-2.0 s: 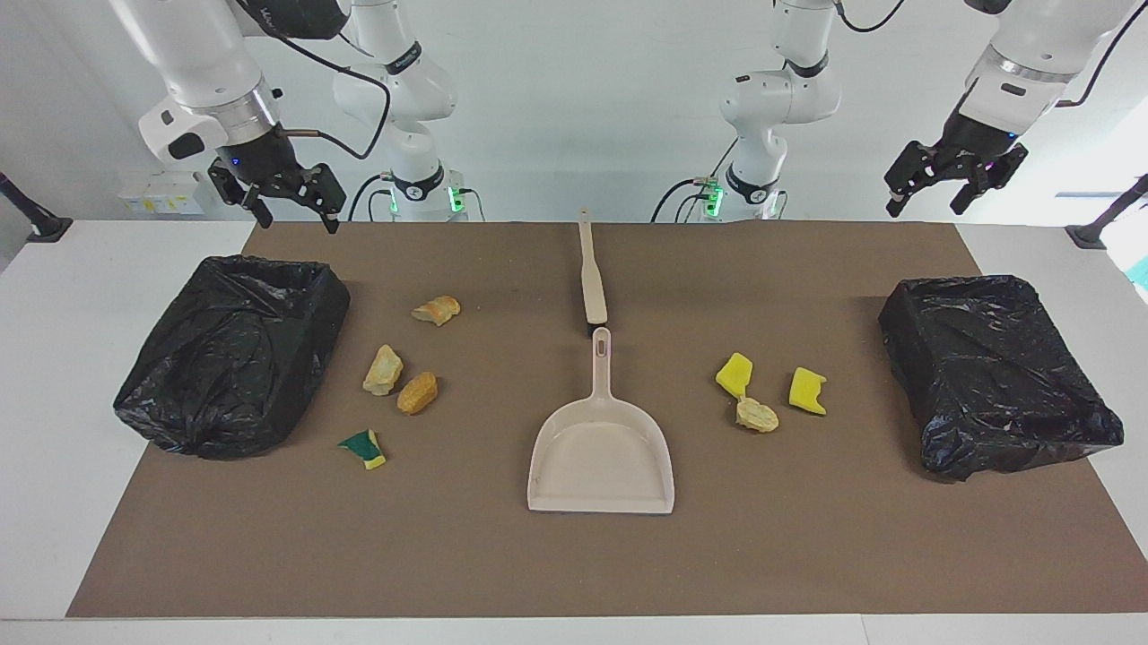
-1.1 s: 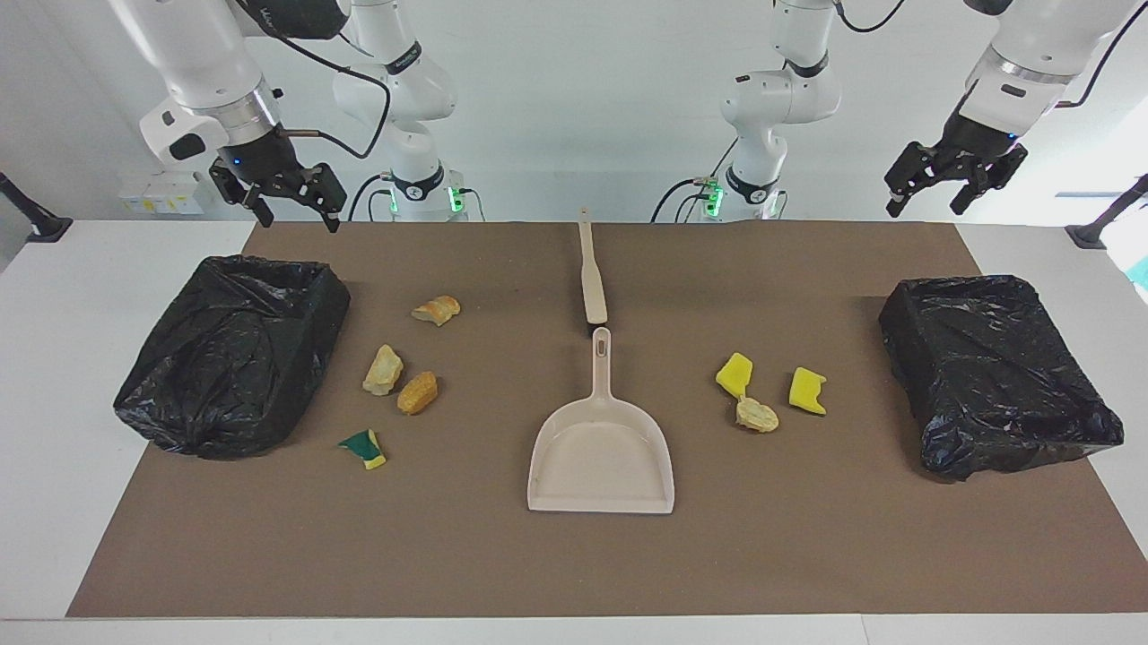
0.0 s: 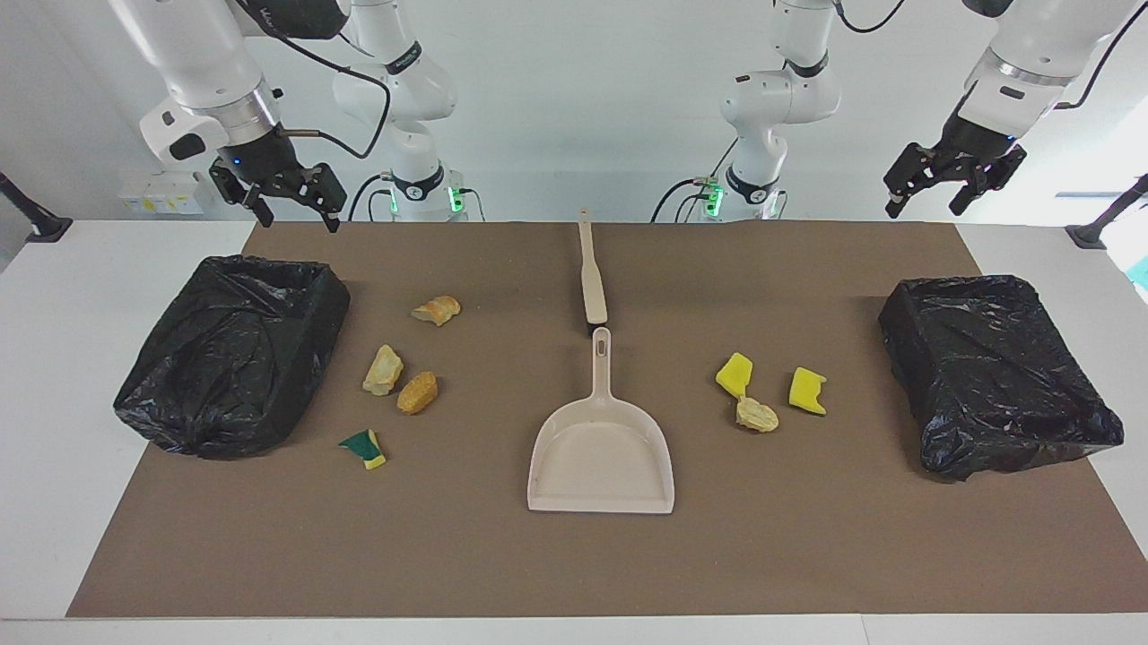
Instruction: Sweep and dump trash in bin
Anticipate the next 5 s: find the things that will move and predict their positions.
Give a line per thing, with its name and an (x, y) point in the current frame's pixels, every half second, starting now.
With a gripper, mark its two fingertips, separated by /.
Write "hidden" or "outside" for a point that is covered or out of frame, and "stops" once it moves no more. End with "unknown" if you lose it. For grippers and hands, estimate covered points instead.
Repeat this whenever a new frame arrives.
robot's left gripper: (894, 215)/(953, 211) (894, 215)/(953, 211) (894, 215)/(953, 211) (889, 214)/(948, 212) (855, 214)/(915, 214) (756, 219)/(813, 222) (650, 224)/(703, 226) (577, 246)/(622, 249) (565, 245)/(607, 248) (570, 246)/(595, 247) (598, 231)/(610, 231)
robot's right gripper: (271, 222)/(332, 227) (271, 222)/(332, 227) (271, 222)/(332, 227) (271, 222)/(332, 227) (271, 222)/(332, 227) (273, 227)/(334, 232) (314, 257)/(375, 257) (355, 279)/(414, 274) (421, 301)/(477, 297) (472, 326)/(527, 324) (544, 352)/(597, 352)

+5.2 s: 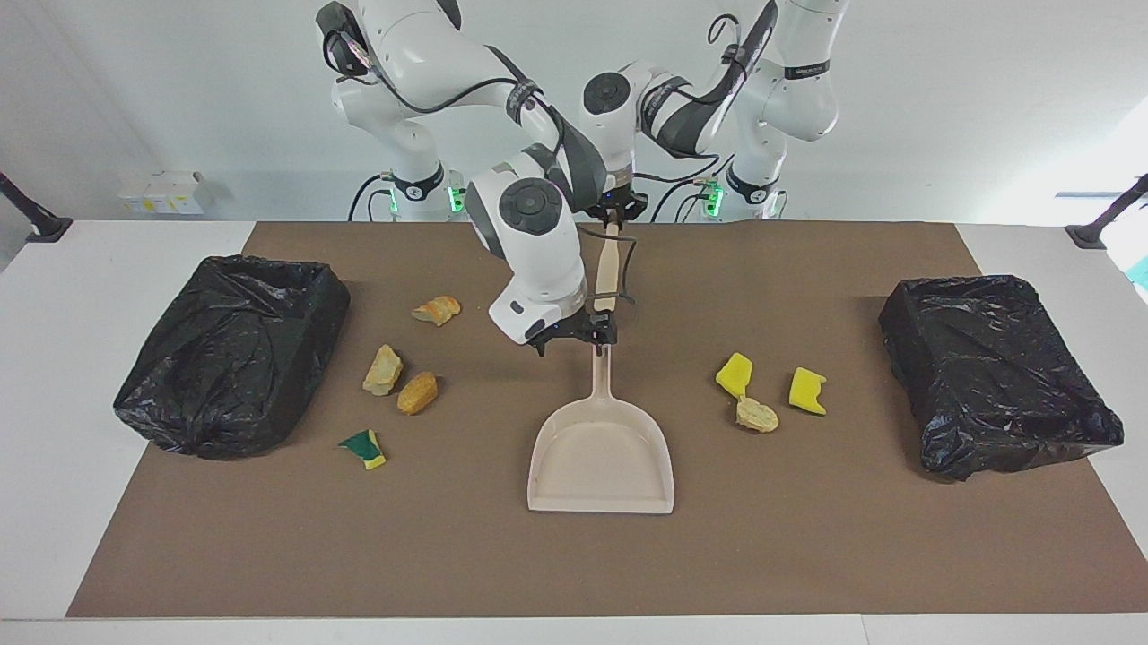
beige dustpan: (601, 446) (601, 446) (601, 446) (601, 446) (602, 445) (587, 437) (558, 424) (558, 407) (544, 384) stops
beige hand brush: (608, 267) (698, 262) (721, 269) (842, 342) (834, 350) (814, 357) (785, 361) (806, 368) (813, 373) (786, 373) (743, 368)
yellow sponge piece: (734, 374) (734, 374) (734, 374) (734, 374) (734, 374) (732, 374) (728, 373) (728, 373) (728, 373) (728, 373) (707, 373)
notched yellow sponge piece: (807, 391) (807, 391) (807, 391) (807, 391) (807, 391) (791, 394) (763, 400) (774, 408) (780, 414) (768, 417) (736, 423)
croissant piece: (757, 416) (757, 416) (757, 416) (757, 416) (757, 416) (750, 419) (737, 424) (739, 422) (741, 417) (737, 423) (719, 439)
robot's left gripper: (625, 221)/(638, 222) (705, 213)/(718, 214) (779, 259)/(793, 258) (856, 303)/(869, 299) (817, 308)/(829, 305) (782, 313)/(794, 311) (752, 317)/(764, 315) (786, 326)/(798, 323) (774, 334)/(786, 332) (733, 334)/(746, 332) (692, 333)/(704, 331)
robot's right gripper: (560, 360)/(612, 361) (587, 373)/(623, 373) (591, 379)/(607, 379) (587, 379)/(610, 378) (589, 376)/(606, 376) (576, 365)/(594, 362) (489, 364)/(503, 353) (475, 359)/(482, 344) (474, 371)/(477, 356) stops

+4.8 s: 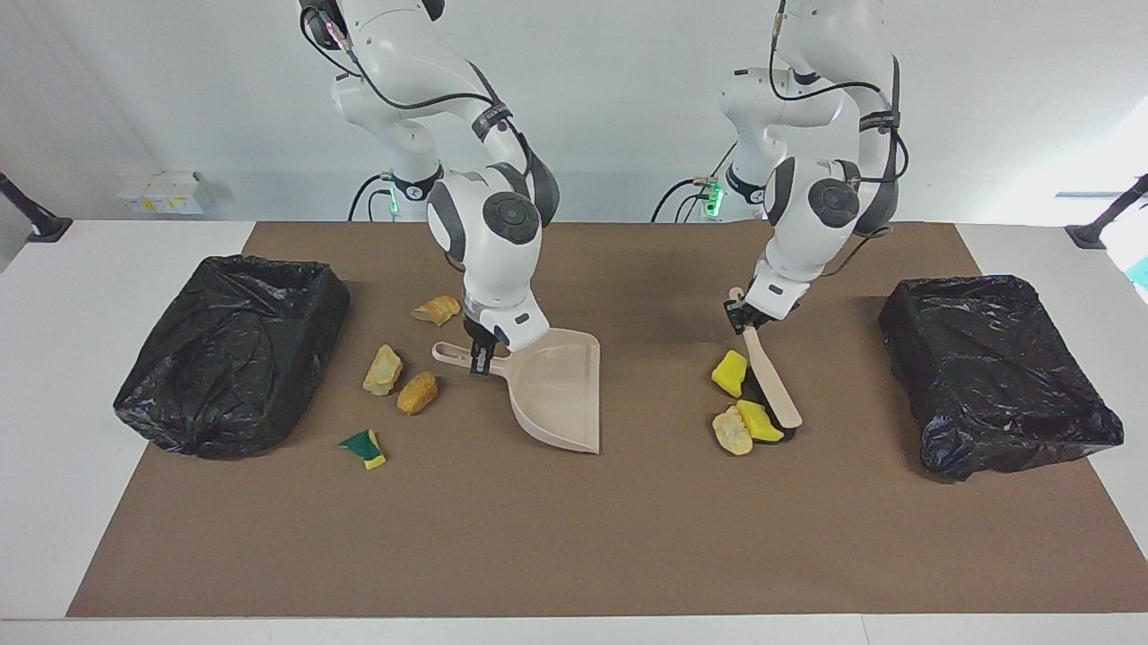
beige dustpan: (545, 383) (548, 377) (549, 374) (549, 374) (549, 374) (549, 374) (549, 374) (549, 374) (549, 374) (547, 374) (485, 366)
beige hand brush: (766, 371) (715, 365) (658, 353) (615, 336) (661, 338) (743, 421) (694, 409) (652, 383) (615, 354) (612, 331) (678, 280)
yellow sponge piece: (728, 373) (682, 373) (626, 364) (560, 355) (558, 355) (558, 355) (558, 355) (554, 353) (550, 352) (534, 356) (471, 348)
notched yellow sponge piece: (759, 421) (710, 426) (666, 433) (664, 434) (664, 434) (664, 434) (646, 420) (615, 395) (580, 365) (548, 376) (487, 369)
croissant piece: (732, 430) (705, 449) (691, 457) (691, 457) (691, 457) (691, 457) (672, 445) (639, 419) (602, 389) (568, 385) (514, 373)
robot's left gripper: (714, 335)/(726, 333) (665, 327)/(677, 325) (616, 308)/(628, 307) (591, 294)/(603, 294) (702, 314)/(716, 316) (744, 378)/(759, 382) (709, 367)/(722, 372) (659, 334)/(671, 339) (615, 298)/(627, 303) (630, 281)/(642, 286) (662, 228)/(676, 229)
robot's right gripper: (477, 373)/(480, 359) (480, 368)/(482, 354) (481, 368)/(482, 353) (481, 368)/(482, 353) (481, 368)/(482, 353) (481, 368)/(482, 353) (481, 368)/(482, 353) (481, 368)/(482, 353) (480, 367)/(482, 353) (479, 368)/(481, 353) (409, 367)/(412, 351)

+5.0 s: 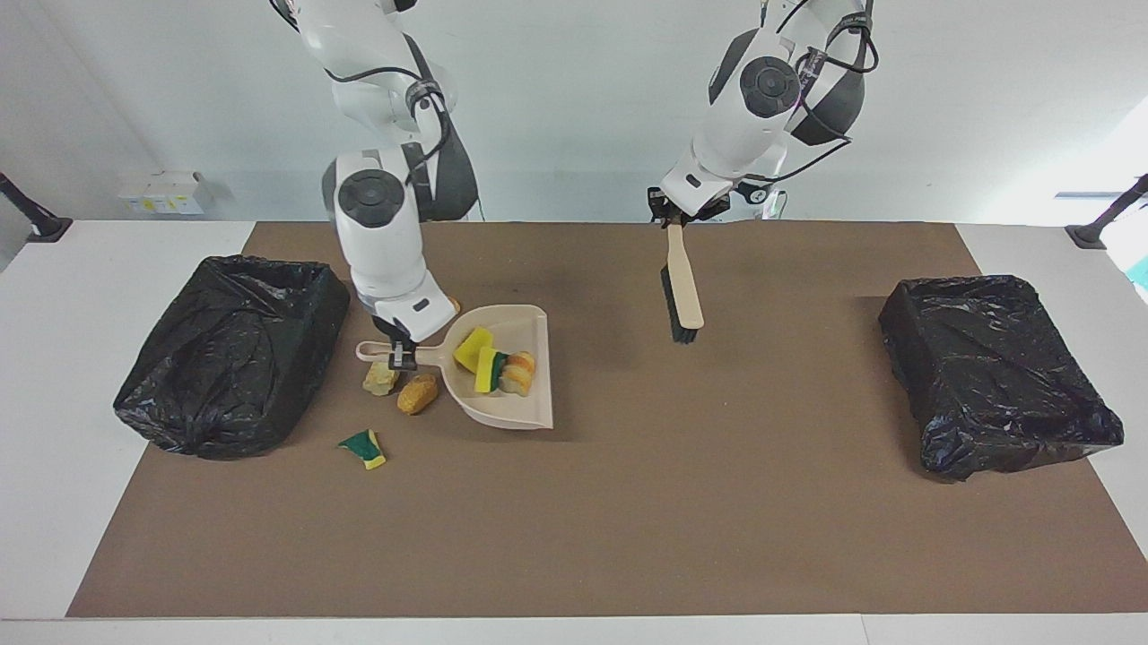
beige dustpan: (488, 366) (389, 366) (363, 362) (282, 342) (181, 311) (163, 306) (148, 281) (237, 297) (332, 327) (436, 354) (487, 374)
beige hand brush: (680, 279) (627, 281) (619, 285) (611, 295) stops
yellow sponge piece: (474, 348) (378, 348) (351, 343) (274, 321) (186, 289) (227, 301) (221, 317) hidden (233, 299) stops
notched yellow sponge piece: (490, 369) (390, 371) (363, 367) (282, 347) (192, 321) (232, 341) (262, 346) stops
croissant piece: (517, 373) (423, 374) (395, 371) (315, 353) (221, 333) (243, 361) (251, 369) stops
robot's left gripper: (662, 228)/(676, 229) (613, 240)/(626, 239) (591, 256)/(603, 255) (594, 260)/(610, 258) (599, 267)/(642, 261) (675, 287)/(720, 281) (769, 278)/(818, 278) (842, 244)/(898, 243) (868, 218)/(928, 218) (869, 220)/(929, 219) (875, 224)/(936, 223)
robot's right gripper: (413, 367)/(416, 351) (301, 369)/(305, 353) (201, 337)/(208, 320) (95, 284)/(105, 268) (91, 267)/(105, 253) (62, 235)/(76, 221) (69, 228)/(83, 215) (177, 258)/(191, 245) (280, 268)/(298, 259) (400, 278)/(418, 274) (516, 310)/(534, 308)

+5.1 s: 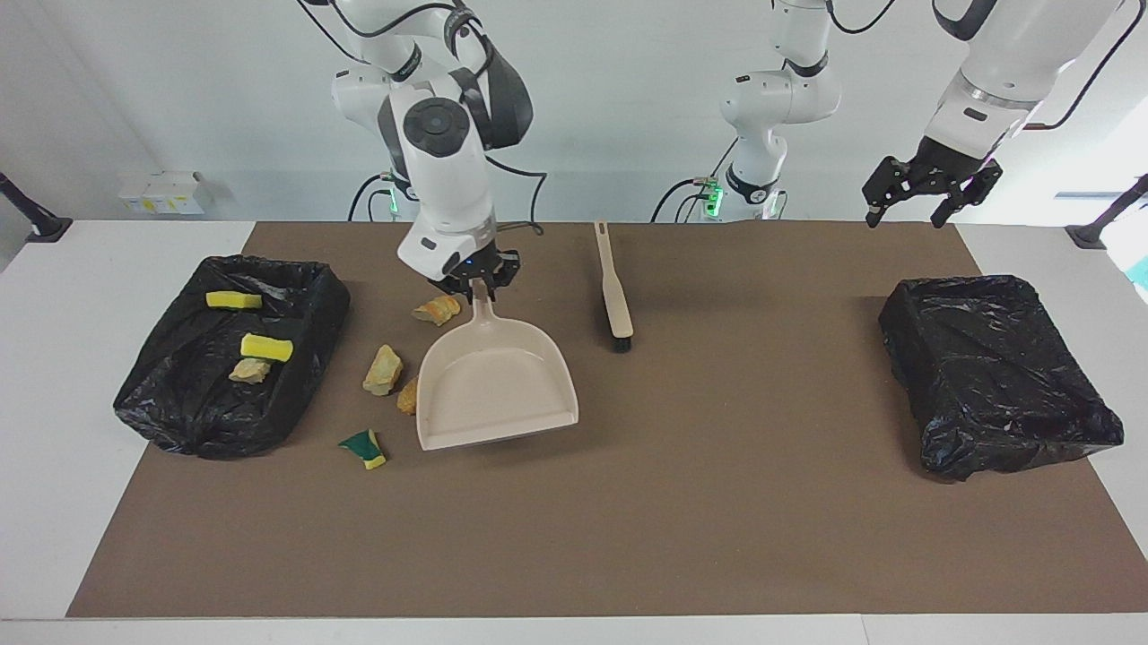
beige dustpan: (493, 376) (579, 419) (599, 444) (603, 451) stops
beige hand brush: (613, 294) (613, 294) (613, 294) (613, 294) (613, 294) (613, 294) (613, 294) (613, 294) (608, 293) (559, 292) (481, 300)
robot's left gripper: (875, 224)/(936, 223) (875, 224)/(936, 223) (880, 224)/(941, 223) (883, 224)/(944, 223) (886, 239)/(948, 238) (805, 295)/(864, 293) (716, 322)/(772, 319) (635, 358)/(688, 350) (597, 376)/(648, 371) (574, 375)/(622, 370) (587, 376)/(605, 374)
robot's right gripper: (527, 314)/(544, 312) (579, 366)/(596, 364) (572, 380)/(610, 377) (548, 330)/(601, 326) (546, 286)/(596, 281) (577, 265)/(623, 261) (592, 253)/(632, 249) (599, 256)/(622, 254) (597, 263)/(609, 262) (557, 249)/(568, 251) (489, 252)/(500, 258)

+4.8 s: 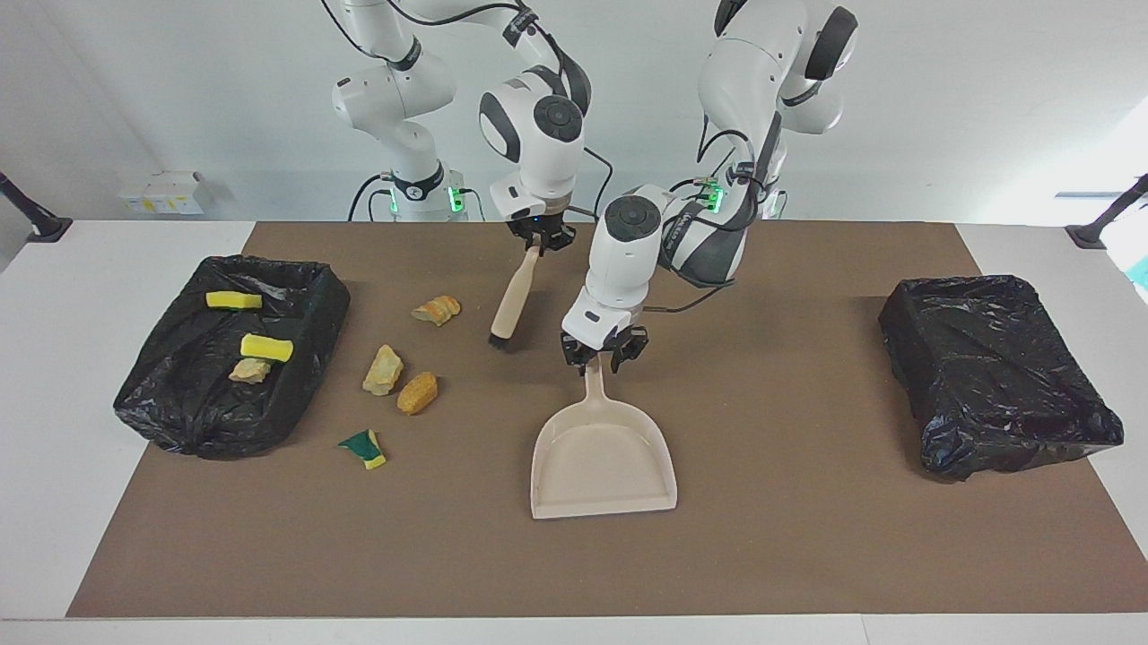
beige dustpan: (603, 451) (606, 453) (677, 423) (731, 380) (726, 348) (692, 333) (671, 340) stops
beige hand brush: (515, 294) (442, 308) (380, 353) (350, 388) (401, 389) (488, 373) (514, 354) (490, 337) (411, 320) (385, 325) (379, 334)
green and yellow sponge piece: (364, 448) (364, 448) (364, 448) (360, 453) (422, 447) (520, 424) (560, 386) (540, 362) (449, 361) (409, 387) (394, 398)
golden bread roll: (418, 392) (418, 392) (418, 392) (418, 392) (449, 381) (504, 361) (547, 343) (565, 335) stops
pale bread chunk: (382, 371) (382, 371) (382, 371) (382, 371) (391, 366) (402, 360) (402, 360) (402, 360) (403, 360) (405, 360) (396, 365)
robot's left gripper: (578, 375)/(614, 372) (596, 376)/(613, 376) (686, 344)/(705, 350) (797, 291)/(814, 301) (816, 290)/(827, 304) (774, 289)/(783, 303) (726, 301)/(734, 313) stops
robot's right gripper: (525, 249)/(536, 253) (447, 263)/(458, 269) (386, 300)/(399, 304) (345, 349)/(359, 350) (389, 346)/(403, 345) (467, 330)/(479, 327) (482, 317)/(491, 308) (421, 292)/(433, 285) (394, 267)/(406, 264) (382, 274)/(394, 273) (380, 288)/(393, 288)

